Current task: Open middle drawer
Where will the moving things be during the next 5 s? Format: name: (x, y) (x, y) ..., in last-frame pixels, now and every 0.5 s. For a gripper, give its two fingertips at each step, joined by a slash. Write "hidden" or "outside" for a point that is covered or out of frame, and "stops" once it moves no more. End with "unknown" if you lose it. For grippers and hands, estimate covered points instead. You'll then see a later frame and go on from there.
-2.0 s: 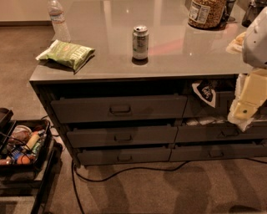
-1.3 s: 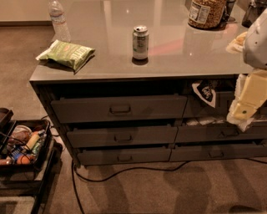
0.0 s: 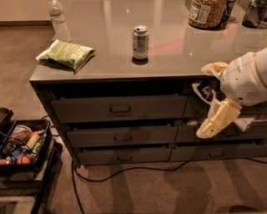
robot gripper: (202, 69)/(199, 135) (193, 77)/(199, 139) (189, 87)/(204, 145) (190, 97)/(203, 153) (184, 103)/(195, 158) (174, 114)/(183, 166) (170, 116)/(176, 166) (169, 119)/(169, 162) (170, 121)/(169, 162) (166, 129)/(168, 170) (161, 136)/(168, 178)

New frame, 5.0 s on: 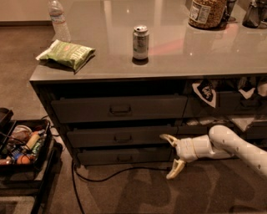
robot gripper: (161, 136)/(168, 178) (160, 137)/(166, 179) (159, 139)/(165, 179) (156, 137)/(162, 176) (153, 132)/(159, 171) (152, 130)/(156, 168) (149, 127)/(152, 165) (151, 125)/(151, 162) (152, 123)/(151, 158) stops

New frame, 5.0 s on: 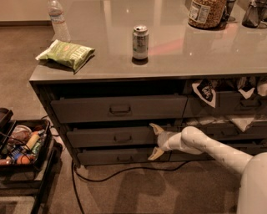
robot gripper: (150, 124)/(149, 159) (147, 123)/(146, 158) (147, 121)/(143, 153) (146, 120)/(142, 151) (146, 120)/(141, 151) (146, 120)/(142, 152) (146, 120)/(142, 152) (144, 122)/(141, 145) (141, 125)/(139, 138) stops

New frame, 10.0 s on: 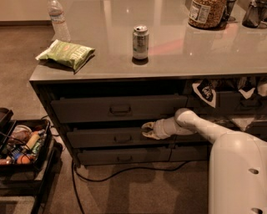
dark gray drawer: (122, 136) (122, 136) (122, 136) (122, 136) (122, 138) (122, 140) stops
robot gripper: (142, 127)/(142, 133) (142, 127)/(142, 133) (142, 127)/(143, 133) (142, 127)/(143, 133) (142, 130)/(142, 136) (140, 133)/(141, 142) (136, 135)/(139, 155) (135, 128)/(141, 165) (136, 126)/(144, 163) (140, 125)/(148, 161) (141, 127)/(148, 159)

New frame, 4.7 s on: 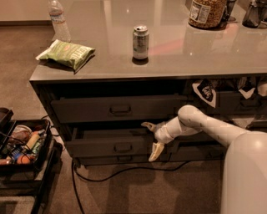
robot gripper: (142, 125)/(150, 160) (141, 128)/(147, 158) (141, 135)/(144, 151) (141, 141)/(141, 145) (141, 141)/(141, 143) (141, 140)/(141, 142) (140, 139)/(140, 141) (140, 139)/(140, 140) (140, 136)/(141, 138) (140, 134)/(140, 136) (139, 132)/(139, 134)

